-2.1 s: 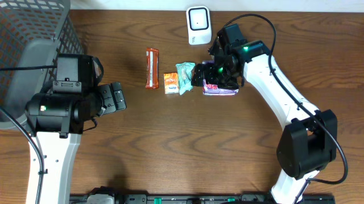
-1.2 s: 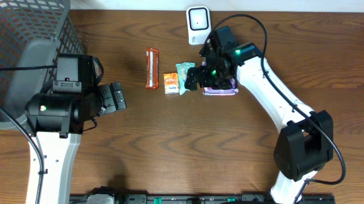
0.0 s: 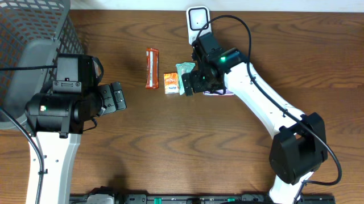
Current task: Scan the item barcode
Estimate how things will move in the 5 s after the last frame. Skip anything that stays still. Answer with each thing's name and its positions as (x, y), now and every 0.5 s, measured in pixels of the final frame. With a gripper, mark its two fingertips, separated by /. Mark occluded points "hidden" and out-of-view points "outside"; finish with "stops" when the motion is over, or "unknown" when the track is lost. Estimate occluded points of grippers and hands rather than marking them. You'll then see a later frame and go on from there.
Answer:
robot's right gripper: (185, 89)/(211, 84) (189, 87)/(215, 82) (189, 87)/(215, 82) (192, 85)/(218, 80) (196, 81)/(222, 75) (196, 81)/(222, 75) (195, 84)/(221, 78) (198, 81)/(222, 75) (200, 84)/(221, 78) (215, 83)/(215, 83) (216, 70)/(216, 70)

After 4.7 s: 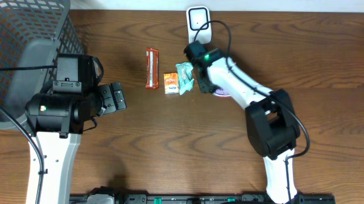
purple and pink packet: (220, 79) (223, 67) (234, 67) (251, 75) (260, 78) (262, 79) (261, 79) (259, 79) (257, 79) (234, 48) (217, 25)
robot's right gripper: (217, 84)/(217, 84) (220, 58)/(220, 58) (234, 72)/(236, 75) (258, 74)/(272, 86) (267, 73)/(290, 83) (274, 74)/(297, 85) (275, 71)/(296, 81) (264, 78)/(281, 87) (261, 86)/(261, 86) (236, 58)/(236, 58) (219, 26)/(220, 26)

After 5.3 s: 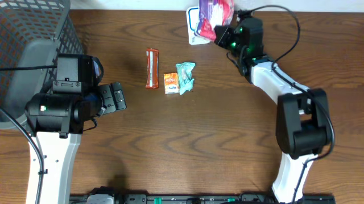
purple and pink packet: (214, 18) (207, 21) (204, 23) (220, 27) (298, 43) (334, 58) stops
robot's right gripper: (216, 29)/(216, 29) (210, 31)/(210, 31) (205, 32)/(206, 32) (213, 33)/(213, 33) (309, 57)/(309, 57) (342, 60)/(342, 62) (323, 41)/(334, 59) (242, 54)/(258, 64) (193, 67)/(214, 68) (184, 66)/(205, 69) (183, 78)/(195, 80)

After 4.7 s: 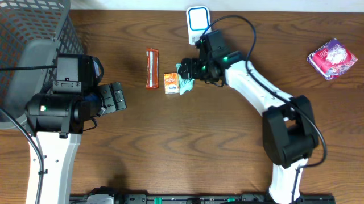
teal wipes packet: (185, 78) (186, 77) (189, 76) (192, 74) (199, 95) (199, 95) (198, 83) (201, 67) (200, 31) (198, 26) (197, 21)
robot's right gripper: (179, 72)/(200, 74) (183, 79)/(195, 81) (187, 83)/(189, 83) (190, 80)/(191, 81) (198, 97)/(198, 99) (198, 98)/(199, 100) (198, 87)/(199, 89) (196, 74)/(197, 75) (195, 38)/(196, 38) (197, 28)/(198, 29) (192, 28)/(193, 29)

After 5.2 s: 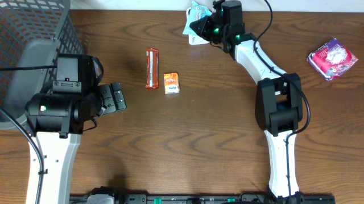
purple and pink packet: (333, 59) (333, 59) (333, 59) (333, 59) (330, 57) (328, 54) (326, 52) (324, 51) (322, 50) stops
teal wipes packet: (196, 19) (199, 19) (233, 32) (308, 59) (316, 65) (324, 72) (329, 77) (327, 76) (325, 75) stops
robot's right gripper: (192, 26)/(194, 27) (195, 27)/(197, 28) (224, 33)/(226, 34) (308, 58)/(310, 59) (345, 74)/(346, 76) (338, 83)/(340, 85) (325, 73)/(326, 75) (315, 71)/(327, 86) (324, 39)/(336, 56) (237, 36)/(256, 46) (200, 49)/(224, 51)

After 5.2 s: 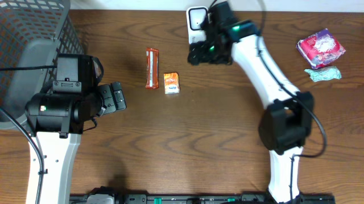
small orange tissue pack: (171, 83) (171, 83) (168, 84) (164, 86) (163, 87) (163, 87) (163, 87) (161, 90) (171, 95) (185, 95) (196, 93)
robot's right gripper: (188, 61)/(207, 61) (172, 79)/(185, 79) (172, 87)/(172, 87) (167, 90)/(167, 90) (168, 83)/(175, 85) (158, 83)/(174, 84) (162, 84)/(169, 85) (165, 89)/(165, 89) (171, 96)/(171, 96) (186, 94)/(186, 94) (202, 91)/(210, 92)

